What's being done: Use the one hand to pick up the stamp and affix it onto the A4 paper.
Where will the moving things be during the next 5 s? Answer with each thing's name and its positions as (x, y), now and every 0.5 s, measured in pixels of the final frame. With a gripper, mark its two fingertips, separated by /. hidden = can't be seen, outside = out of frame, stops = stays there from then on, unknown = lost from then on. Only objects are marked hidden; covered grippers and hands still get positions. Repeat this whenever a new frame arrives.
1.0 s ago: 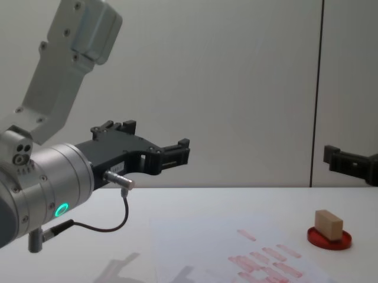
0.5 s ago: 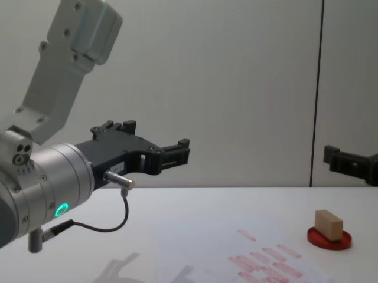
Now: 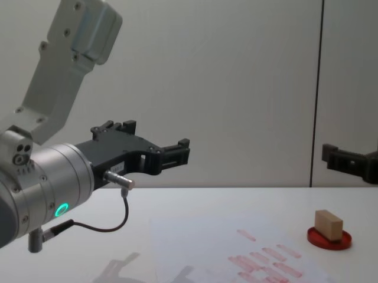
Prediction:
wooden stamp block: (328, 225) (328, 225) (328, 225) (328, 225) (328, 225) (330, 225) (331, 225) (329, 225) (327, 226) (311, 169) (283, 168)
right gripper: (327, 152)/(377, 144) (318, 160)/(376, 153) (315, 179)/(366, 176) (313, 194)/(358, 191) (312, 210)/(351, 206) (314, 219)/(341, 216) (319, 220)/(333, 218) (317, 220)/(331, 218) (315, 221)/(329, 219) (300, 165)/(313, 163) (271, 164)/(285, 162)

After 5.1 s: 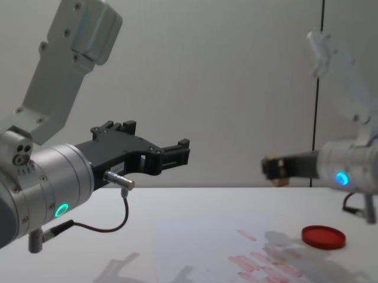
wooden stamp block: (276, 171) (238, 205) (223, 228) (221, 236) (221, 237) (219, 235) (219, 211) (238, 156) (283, 147) (316, 177) (328, 207)
right gripper: (265, 166)/(278, 165) (226, 203)/(240, 201) (211, 226)/(226, 223) (210, 235)/(224, 231) (210, 241)/(224, 238) (208, 239)/(222, 235) (208, 216)/(222, 212) (227, 160)/(241, 158) (271, 152)/(286, 149) (304, 181)/(318, 178) (314, 209)/(332, 206)

